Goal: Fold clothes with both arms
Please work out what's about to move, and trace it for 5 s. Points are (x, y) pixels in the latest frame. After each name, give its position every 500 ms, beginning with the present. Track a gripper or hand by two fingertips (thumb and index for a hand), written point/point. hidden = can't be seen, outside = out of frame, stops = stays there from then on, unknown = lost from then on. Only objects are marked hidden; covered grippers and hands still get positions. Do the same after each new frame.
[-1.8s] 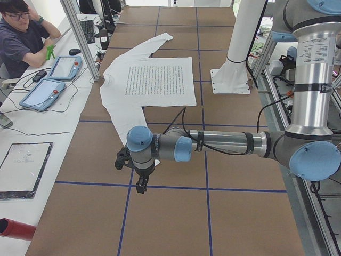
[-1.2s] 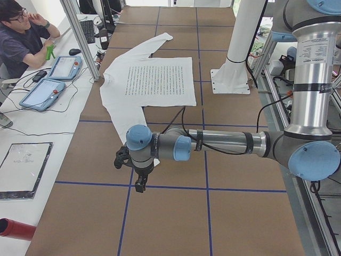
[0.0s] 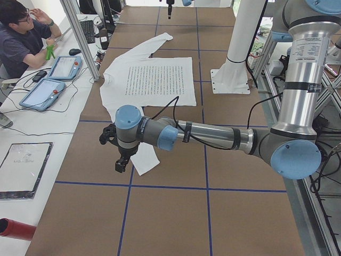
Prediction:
hand on the right: (34, 17)/(29, 12) (41, 24)/(39, 22) (48, 32)/(48, 33) (55, 39)/(58, 44) (55, 39)/(58, 44) (54, 39)/(57, 44) (54, 39)/(57, 44) (53, 39)/(56, 44) (53, 39)/(56, 44) (53, 39)/(56, 44) (60, 36)/(64, 39)
robot's left gripper: (123, 170)/(134, 154) (122, 168)/(133, 152) (120, 166)/(131, 150) (120, 165)/(131, 150) (120, 165)/(131, 150) (119, 164)/(130, 149) (118, 163)/(129, 148) (117, 163)/(129, 148) (118, 164)/(129, 148) (118, 166)/(129, 150) (119, 168)/(130, 153)
robot's right gripper: (170, 19)/(170, 15) (167, 30)/(168, 25) (167, 34)/(168, 30) (168, 36)/(168, 31) (168, 37)/(168, 33) (168, 36)/(168, 34) (166, 35)/(166, 35) (162, 28)/(162, 28) (150, 24)/(150, 23) (137, 29)/(137, 29) (134, 34)/(134, 34)

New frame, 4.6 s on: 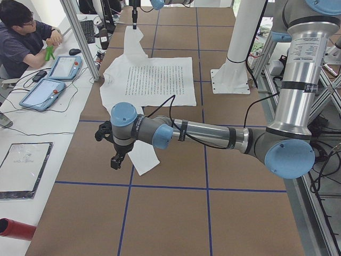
hand on the left: (49, 41)/(53, 44) (50, 40)/(54, 43) (51, 39)/(55, 43) (52, 39)/(56, 42) (52, 39)/(56, 42) (52, 39)/(56, 43) (52, 43)/(56, 45) (52, 47)/(56, 49) stops
hand on the right: (53, 39)/(56, 44) (63, 34)/(67, 38) (72, 29)/(77, 31) (82, 28)/(87, 29) (93, 37)/(99, 38) (80, 28)/(85, 30) (68, 33)/(72, 36) (56, 41)/(60, 44) (53, 43)/(56, 48) stops
robot's left gripper: (118, 167)/(129, 151) (120, 169)/(130, 153) (119, 174)/(129, 158) (118, 178)/(129, 162) (118, 178)/(128, 162) (117, 177)/(128, 161) (121, 172)/(128, 155) (138, 166)/(141, 150) (147, 165)/(147, 150) (150, 170)/(151, 156) (150, 176)/(152, 162)
robot's right gripper: (135, 30)/(135, 30) (135, 38)/(135, 38) (137, 57)/(137, 57) (138, 74)/(137, 73) (140, 83)/(140, 82) (143, 87)/(140, 82) (143, 81)/(142, 74) (144, 60)/(144, 53) (147, 38)/(146, 33) (150, 29)/(150, 24) (152, 27)/(151, 22)

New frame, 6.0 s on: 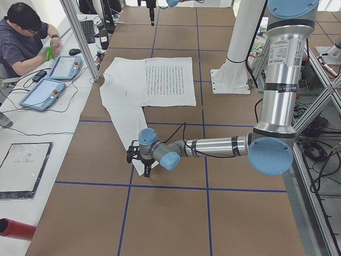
white long-sleeve printed shirt: (142, 93) (142, 93) (142, 93) (142, 93) (142, 92) (143, 91) (143, 89) (145, 85) (146, 83) (147, 82) (148, 81)
robot's left gripper: (148, 176)/(149, 164) (147, 174)/(148, 165) (147, 172)/(148, 165) (147, 169)/(147, 167) (146, 164)/(146, 163) (134, 142)/(134, 142) (123, 106)/(123, 106) (125, 67)/(125, 66) (136, 47)/(136, 47) (145, 45)/(145, 45) (152, 45)/(152, 45)
robot's right gripper: (153, 26)/(153, 21) (153, 26)/(153, 21) (153, 26)/(153, 21) (153, 26)/(153, 21) (153, 24)/(153, 20) (155, 22)/(155, 18) (163, 21)/(163, 15) (169, 20)/(169, 15) stops

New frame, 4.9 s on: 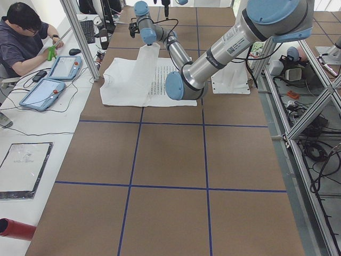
robot's left gripper: (151, 45)/(151, 45) (150, 49)/(150, 49) (148, 49)/(148, 49) (152, 48)/(152, 48) (154, 48)/(154, 48) (153, 52)/(153, 52) (156, 53)/(156, 52) (159, 54)/(159, 46) (160, 61)/(160, 50) (161, 70)/(162, 60) (165, 81)/(166, 70)
robot's right gripper: (168, 20)/(168, 15) (167, 21)/(168, 15) (167, 21)/(167, 16) (166, 22)/(166, 16) (166, 22)/(166, 16) (165, 22)/(165, 17) (164, 22)/(164, 17) (163, 22)/(163, 17) (161, 26)/(162, 22) (168, 35)/(169, 31) (178, 48)/(179, 43)

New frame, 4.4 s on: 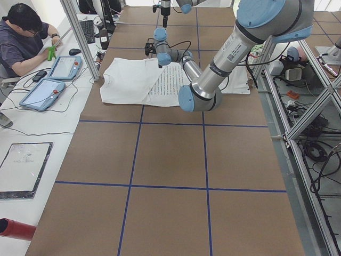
robot's left gripper: (161, 68)/(161, 57) (164, 77)/(165, 66) (168, 87)/(170, 76) (169, 88)/(171, 77) (169, 88)/(171, 77) (169, 88)/(171, 77) (170, 88)/(171, 77) (170, 89)/(171, 78) (170, 90)/(171, 79) (172, 97)/(173, 86) (187, 105)/(186, 94)
robot's right gripper: (165, 32)/(166, 28) (175, 45)/(176, 40) (184, 53)/(184, 48) (190, 59)/(189, 53) (190, 61)/(190, 55) (190, 61)/(190, 55) (190, 61)/(190, 56) (190, 60)/(190, 57) (190, 58)/(190, 58) stops

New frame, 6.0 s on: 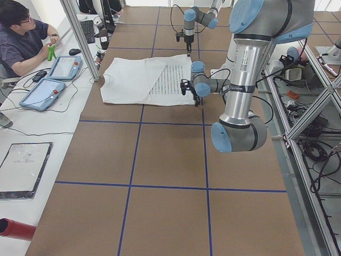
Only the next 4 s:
white long-sleeve printed shirt: (149, 81) (149, 81) (149, 80) (151, 79) (153, 78) (163, 78) (169, 78) (165, 79) (161, 80)
robot's left gripper: (196, 106)/(195, 99) (196, 105)/(194, 100) (195, 102)/(195, 102) (197, 95)/(197, 95) (199, 90)/(199, 90) (210, 84)/(210, 83) (219, 79)/(219, 79) (210, 77)/(210, 77) (191, 79)/(191, 79)
robot's right gripper: (189, 57)/(189, 56) (188, 56)/(188, 56) (187, 56)/(187, 55) (187, 55)/(187, 54) (193, 48)/(193, 48) (202, 41)/(201, 41) (205, 37)/(205, 37) (192, 40)/(192, 40) (177, 37)/(177, 37)

